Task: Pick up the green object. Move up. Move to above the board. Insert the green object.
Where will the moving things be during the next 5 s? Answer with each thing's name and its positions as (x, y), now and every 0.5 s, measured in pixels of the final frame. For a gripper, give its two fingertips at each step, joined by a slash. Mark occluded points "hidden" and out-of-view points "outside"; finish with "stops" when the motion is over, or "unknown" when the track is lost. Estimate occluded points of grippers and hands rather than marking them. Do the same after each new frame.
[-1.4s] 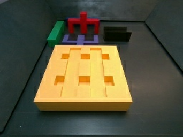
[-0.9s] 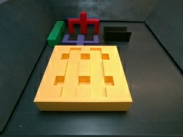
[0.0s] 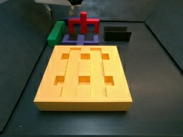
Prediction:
green rectangular bar: (57, 33) (57, 33) (57, 33) (57, 33) (57, 33) (57, 33) (58, 32) (59, 32) (58, 28) (55, 7) hidden
robot gripper: (51, 20)/(70, 21) (49, 22)/(68, 23) (48, 25)/(67, 27) (50, 29)/(67, 31) (50, 31)/(67, 33) (52, 31)/(66, 32) (53, 30)/(65, 31) (55, 29)/(64, 30) (54, 25)/(63, 26) outside outside

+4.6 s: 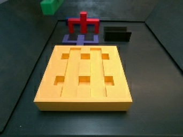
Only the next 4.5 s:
green rectangular bar: (55, 2) hidden hidden hidden hidden hidden (72, 39) (73, 56) (71, 62) (71, 65)
robot gripper: outside outside outside outside outside outside (64, 33)/(83, 35) (65, 52)/(82, 53) (63, 59)/(79, 60) (64, 60)/(80, 62)

